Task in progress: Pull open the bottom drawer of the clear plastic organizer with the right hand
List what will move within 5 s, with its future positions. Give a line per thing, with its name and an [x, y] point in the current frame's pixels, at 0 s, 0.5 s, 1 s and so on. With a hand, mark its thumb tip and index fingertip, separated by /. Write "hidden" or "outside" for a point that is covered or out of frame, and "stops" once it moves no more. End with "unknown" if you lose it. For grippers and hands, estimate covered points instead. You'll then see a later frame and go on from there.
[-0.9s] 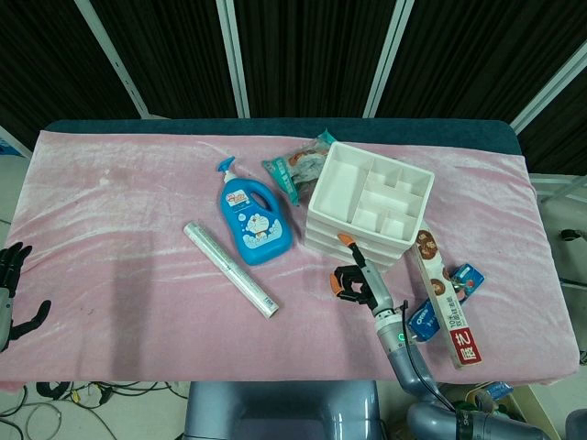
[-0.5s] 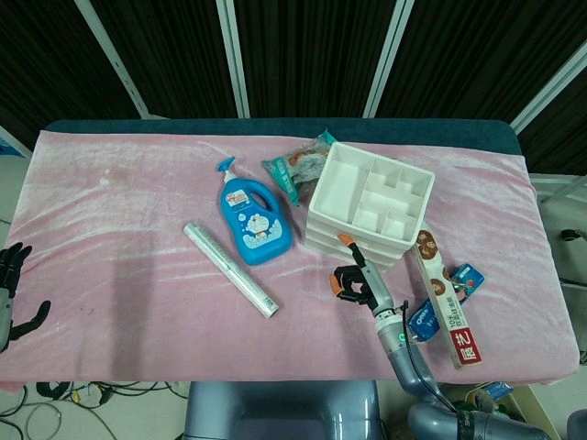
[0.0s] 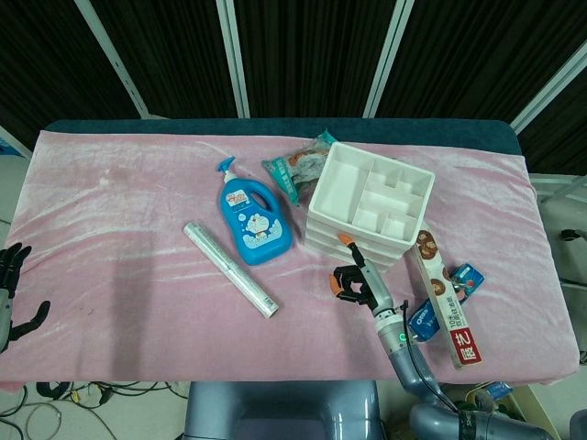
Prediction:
clear plastic drawer: [361, 224] [361, 224] [360, 225] [358, 228] [356, 231] [354, 236] [350, 241] [347, 247] [344, 251] [342, 255] [342, 258]
right robot hand: [332, 275]/[339, 236] [330, 277]/[338, 235] [328, 278]/[336, 236] [325, 283]/[333, 241] [323, 289]/[330, 246] [320, 295]/[326, 251] [315, 305]/[319, 260] [312, 312]/[315, 267] [310, 320]/[311, 273] [309, 326]/[309, 279] [309, 332]/[309, 285]

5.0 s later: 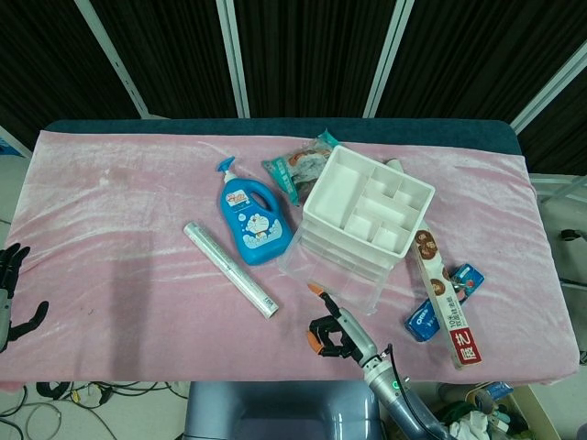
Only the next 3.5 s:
right robot hand: [309, 332]/[309, 285] [310, 330]/[310, 283] [316, 336]/[314, 291] [349, 335]/[349, 291] [389, 327]/[392, 283] [434, 318]/[444, 267] [477, 314]/[492, 257] [502, 314]/[515, 257]

